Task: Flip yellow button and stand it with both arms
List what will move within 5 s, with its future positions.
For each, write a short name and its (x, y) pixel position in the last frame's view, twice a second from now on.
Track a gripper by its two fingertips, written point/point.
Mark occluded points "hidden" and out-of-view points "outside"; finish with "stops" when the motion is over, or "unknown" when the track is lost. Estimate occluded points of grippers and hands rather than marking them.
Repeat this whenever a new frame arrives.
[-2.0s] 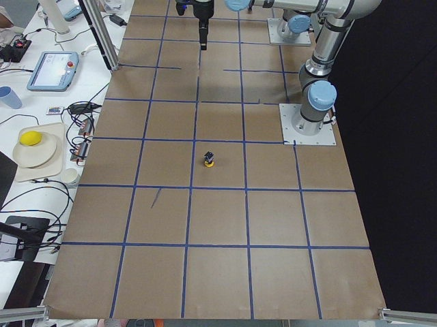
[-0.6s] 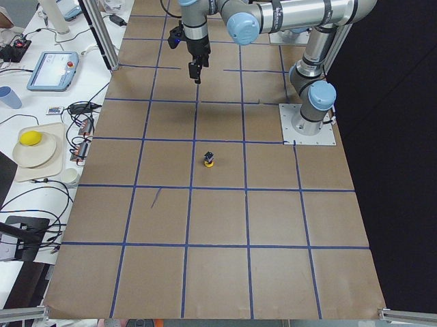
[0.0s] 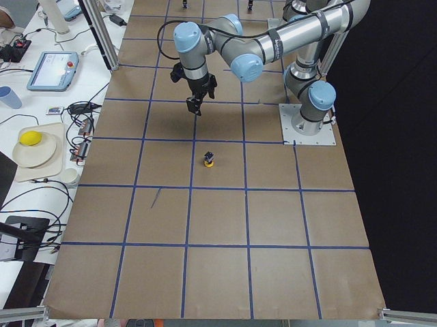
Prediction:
yellow push button with black body: (209, 159) (209, 159) (209, 159) (209, 159) (209, 159) (209, 159) (209, 159) (208, 159) (205, 154) (198, 123) (200, 69)
robot's left gripper: (200, 115)/(212, 99) (199, 139)/(214, 126) (201, 152)/(215, 140) (199, 158)/(214, 147) (198, 158)/(213, 148) (202, 160)/(216, 149) (202, 163)/(217, 152) (204, 162)/(214, 155) (202, 159)/(209, 154) (195, 126)/(201, 120) (194, 69)/(198, 62)

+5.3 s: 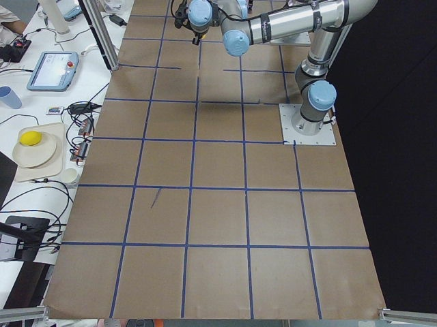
robot's left gripper: (199, 39)/(201, 30) (204, 0)/outside outside outside outside outside outside outside outside outside (199, 15)/outside

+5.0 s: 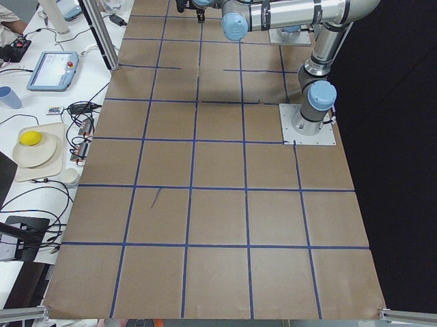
robot's left gripper: (199, 17)/outside (199, 39)/(198, 19) (201, 54)/(200, 38) (201, 51)/(201, 38) (201, 52)/(202, 39) (202, 53)/(202, 40) (202, 53)/(202, 40) (201, 53)/(202, 40) (201, 52)/(202, 39) (202, 51)/(205, 38) (204, 48)/(207, 35)
robot's right gripper: outside outside outside outside outside outside (209, 0)/outside stops

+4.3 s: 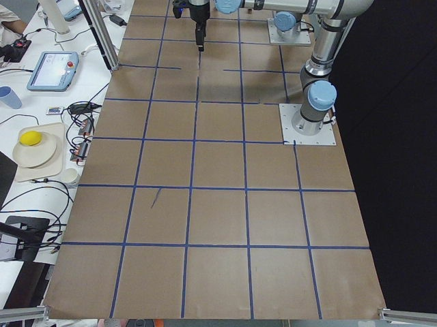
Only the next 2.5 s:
robot's right gripper: (211, 2)/outside (210, 1)/outside outside outside outside outside

